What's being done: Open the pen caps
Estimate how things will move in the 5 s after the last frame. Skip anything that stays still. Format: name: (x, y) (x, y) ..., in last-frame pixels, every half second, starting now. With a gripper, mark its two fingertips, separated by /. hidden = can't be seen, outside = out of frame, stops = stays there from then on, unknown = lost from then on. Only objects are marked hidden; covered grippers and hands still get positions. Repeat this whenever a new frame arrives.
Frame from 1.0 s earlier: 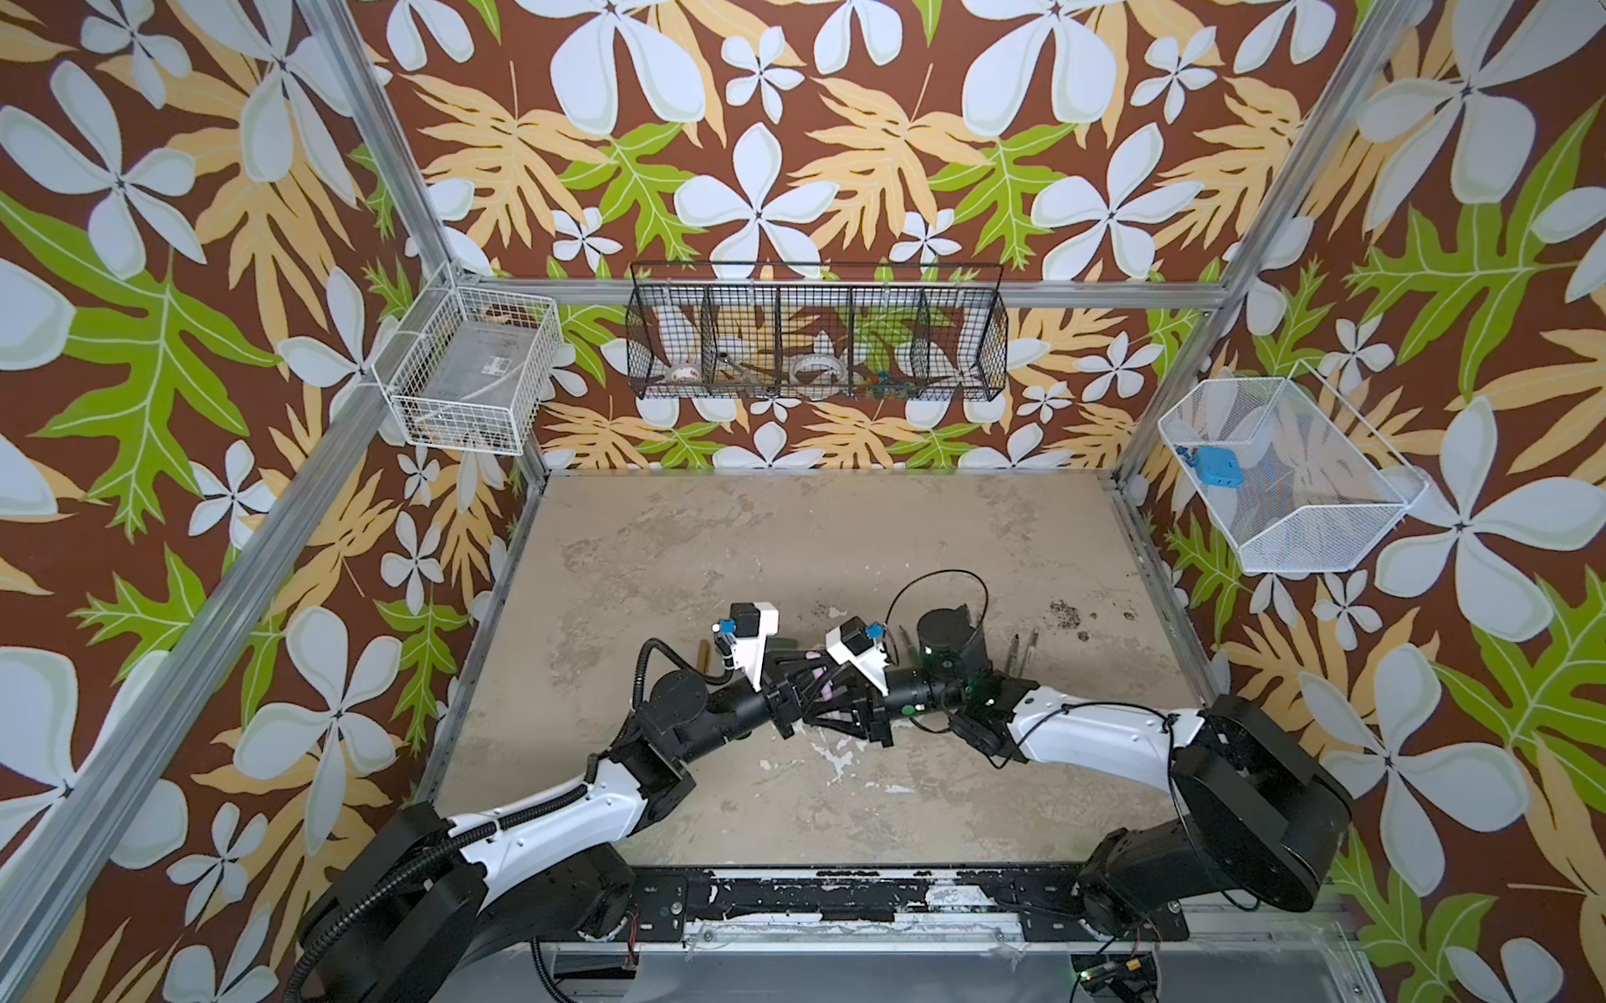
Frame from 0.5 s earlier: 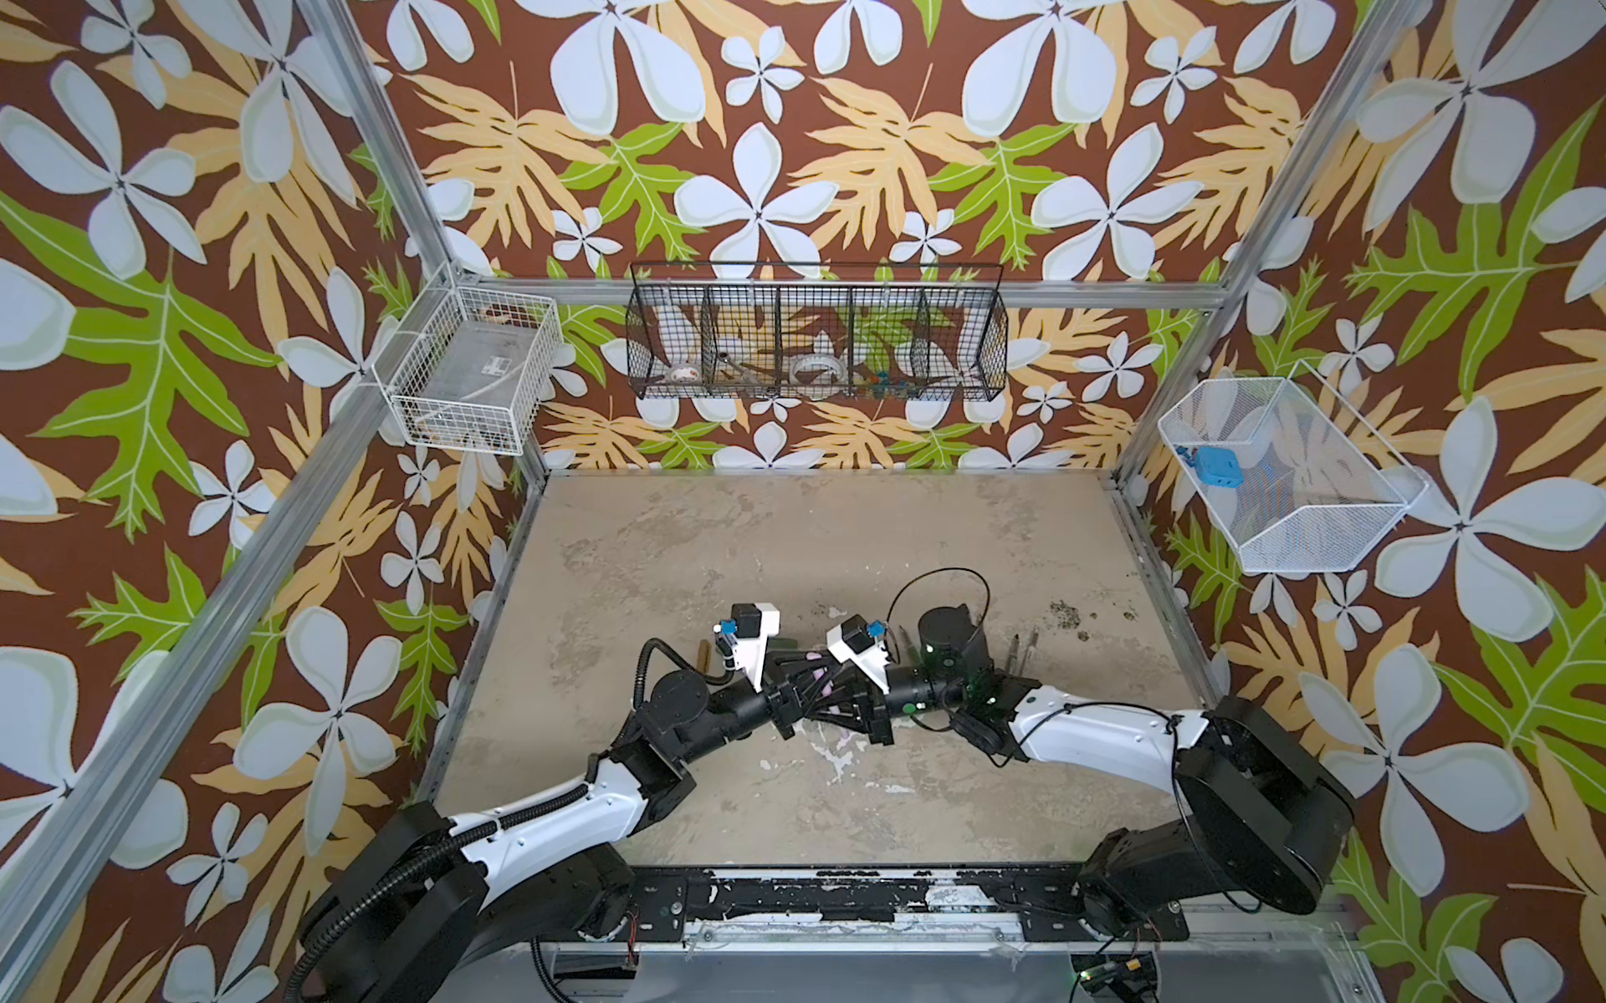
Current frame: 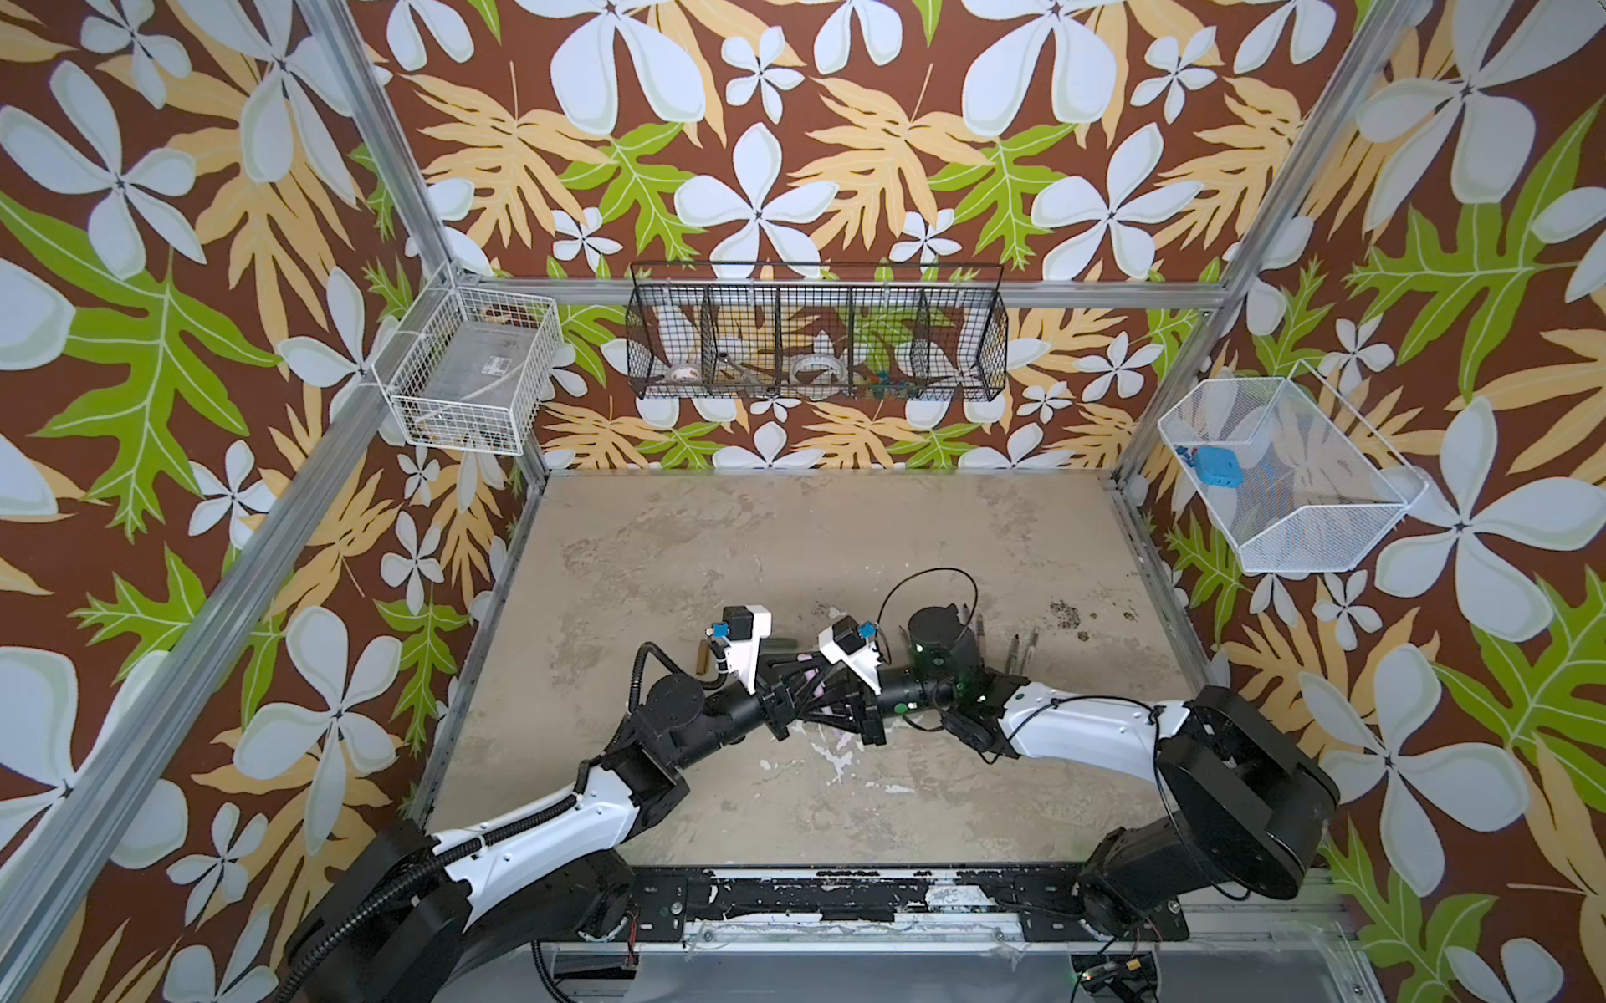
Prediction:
pink pen: (818, 695) (816, 706) (839, 679) (894, 642) (935, 645) (956, 655) stops
pink pen cap: (818, 670) (793, 651) (773, 628) hidden hidden hidden hidden hidden hidden (690, 657) (690, 657)
robot's left gripper: (824, 655)/(828, 659) (796, 635)/(800, 639) (771, 619)/(777, 620) (730, 621)/(736, 619) (685, 629)/(692, 625) (672, 648)/(678, 644) (673, 651)/(683, 645) (673, 651)/(689, 642) (667, 633)/(691, 622) (592, 637)/(648, 610) (582, 640)/(650, 622)
robot's right gripper: (799, 713)/(799, 709) (803, 730)/(803, 726) (816, 706)/(817, 702) (883, 641)/(887, 639) (942, 625)/(947, 624) (960, 633)/(964, 633) (951, 643)/(955, 642) (946, 644)/(959, 643) (939, 627)/(960, 623) (1005, 592)/(1077, 593) (1021, 610)/(1090, 608)

